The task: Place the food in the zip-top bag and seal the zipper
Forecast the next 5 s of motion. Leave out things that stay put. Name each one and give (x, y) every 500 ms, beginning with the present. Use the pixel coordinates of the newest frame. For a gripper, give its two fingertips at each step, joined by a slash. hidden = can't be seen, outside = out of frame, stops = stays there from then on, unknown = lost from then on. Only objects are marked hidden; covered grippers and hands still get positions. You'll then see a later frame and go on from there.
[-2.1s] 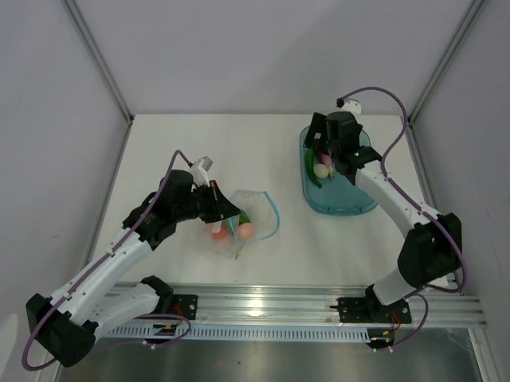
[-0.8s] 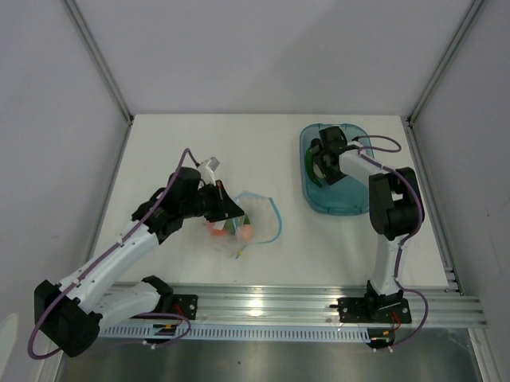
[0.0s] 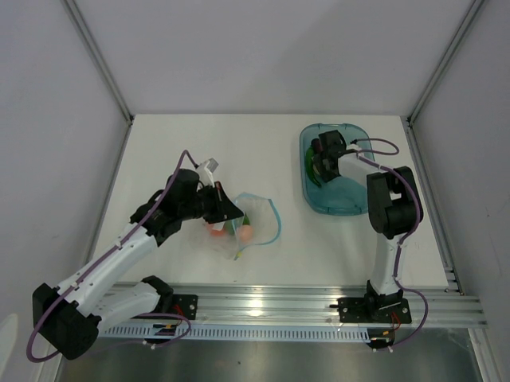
white egg: (320, 170) (323, 161) hidden hidden hidden hidden (251, 228) stops
robot's right gripper: (316, 164)/(323, 175) (321, 153)/(330, 164) (283, 151)/(295, 156) (255, 190)/(266, 186) (251, 220)/(263, 214) (248, 221)/(268, 210) (288, 167)/(312, 169) (314, 157)/(334, 165) (314, 170)/(327, 173) (311, 175)/(321, 177) (311, 177)/(315, 177)

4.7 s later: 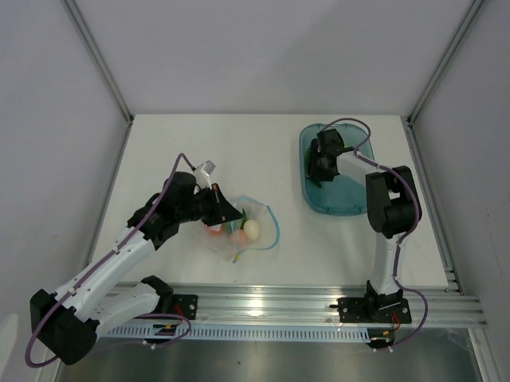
white egg: (252, 230) (251, 231) (251, 231) (250, 232) (250, 232) (250, 232) (250, 237) (251, 241) hidden hidden hidden
long green chili pepper: (311, 168) (314, 162) (318, 157) (308, 169) (286, 197) (263, 226) (260, 240) (253, 233) (244, 231) (237, 238) (229, 242)
purple eggplant: (322, 157) (326, 156) (330, 154) stops
light green gourd: (342, 149) (347, 155) (353, 161) stops
orange vegetable: (214, 228) (214, 228) (214, 229) (215, 229) (215, 229) (215, 229) (217, 232) (218, 234) (215, 235) (214, 241) (214, 243)
brown egg: (241, 237) (240, 238) (239, 239) (238, 240) (238, 240) (238, 240) (239, 243) (242, 245) (239, 248) stops
dark green vegetable: (235, 220) (235, 221) (236, 221) (236, 222) (235, 222) (235, 223) (236, 226) (236, 229) (235, 229) (233, 232) (233, 234)
robot's right gripper: (308, 178)/(318, 179) (312, 177)/(315, 177) (316, 163)/(319, 163) (316, 153)/(319, 154) (296, 172)/(298, 172) (262, 240)/(262, 238) (271, 258)/(272, 257) (254, 240)/(256, 240) (241, 232)/(243, 231) (231, 239)/(242, 237) (239, 241)/(252, 237)

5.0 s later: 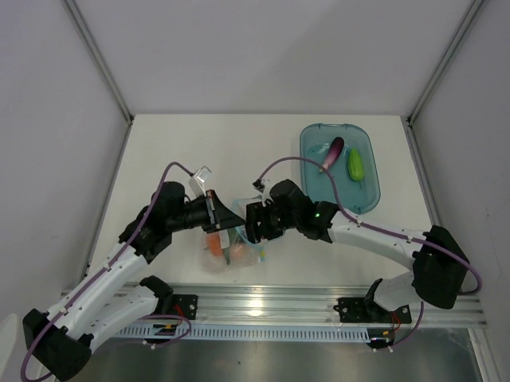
purple eggplant: (332, 154) (332, 154) (332, 154) (332, 154) (332, 155) (332, 154) (331, 146) (313, 165) (289, 201) (271, 220) (265, 231)
robot's right gripper: (240, 240)/(253, 236) (264, 217)/(275, 211) (310, 152)/(325, 157) (325, 132)/(340, 139) (330, 143)/(345, 148) (334, 148)/(345, 152) (336, 129)/(347, 134) (306, 145)/(319, 147) (276, 184)/(289, 182) (263, 195)/(277, 193) (257, 207)/(270, 205)

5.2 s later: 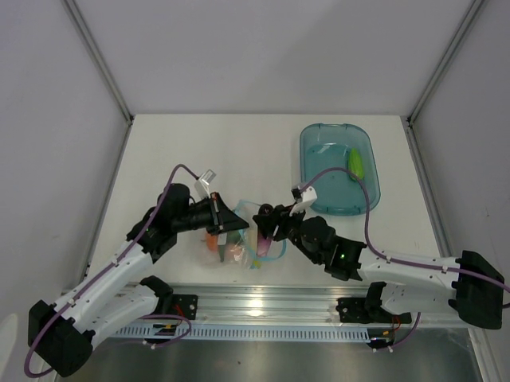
purple eggplant: (264, 236) (257, 241) (256, 235) (255, 235) (249, 238) (248, 238) (243, 242) stops
robot's right gripper: (255, 216)/(266, 212) (244, 226)/(255, 220) (241, 226)/(260, 216) (248, 225)/(264, 216) (240, 235)/(250, 227) (248, 235)/(258, 226) (243, 242)/(245, 240) (261, 211)/(265, 208) (318, 166)/(330, 169) (334, 159)/(354, 164) (345, 158)/(364, 160)

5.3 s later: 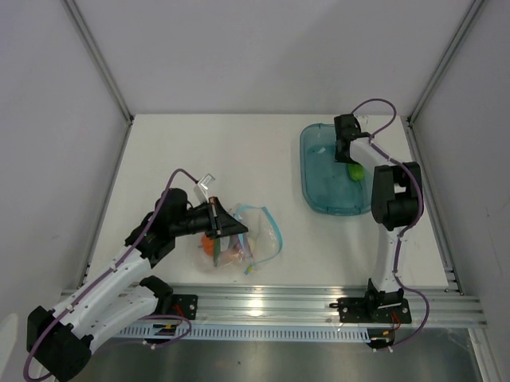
light green gourd: (355, 164) (351, 162) (339, 159) (304, 170) (288, 212) (268, 239) (254, 246) (242, 248) (231, 253) (223, 257) (222, 257)
robot's right gripper: (348, 161)/(366, 163) (352, 165)/(358, 166) (338, 163)/(346, 163) (303, 170)/(311, 170) (290, 214)/(295, 211) (269, 245)/(273, 241) (251, 238)/(257, 235) (241, 247)/(246, 244) (237, 250)/(245, 245) (248, 247)/(258, 238) (258, 251)/(268, 242)

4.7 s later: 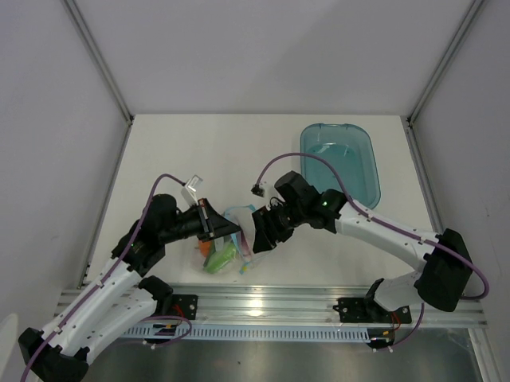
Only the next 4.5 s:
clear zip-top bag with blue zipper: (232, 240) (231, 238) (231, 233) (233, 231) (233, 231) (233, 231) (241, 232) (256, 234) (256, 237) (256, 238)
long green chili pepper: (211, 250) (213, 249) (218, 246) (221, 244) (221, 244) (222, 244) (234, 248) (258, 257) stops
purple eggplant: (242, 242) (243, 239) (244, 233) (246, 230) (246, 230) (246, 230) (250, 233) (256, 238) stops
light green gourd: (222, 258) (224, 256) (229, 255) (231, 253) (232, 254) (232, 254) (247, 256) (276, 260) stops
orange vegetable: (205, 247) (206, 246) (211, 244) (214, 243) (214, 243) (214, 243) (231, 247) (263, 255) stops
robot's left gripper: (239, 227)/(239, 227) (239, 223)/(239, 223) (243, 218)/(243, 218) (244, 216)/(244, 216) (245, 216)/(245, 216) (245, 217)/(245, 217) (233, 218)/(236, 216) (201, 216)/(218, 208) (211, 212)/(228, 206) (225, 207)/(232, 205)
robot's right gripper: (254, 251)/(264, 243) (256, 256)/(267, 249) (242, 258)/(253, 254) (247, 248)/(250, 247) (249, 252)/(254, 250) (246, 247)/(249, 246) (255, 242)/(255, 242) (267, 233)/(267, 233) (270, 245)/(270, 245) (270, 246)/(270, 246)

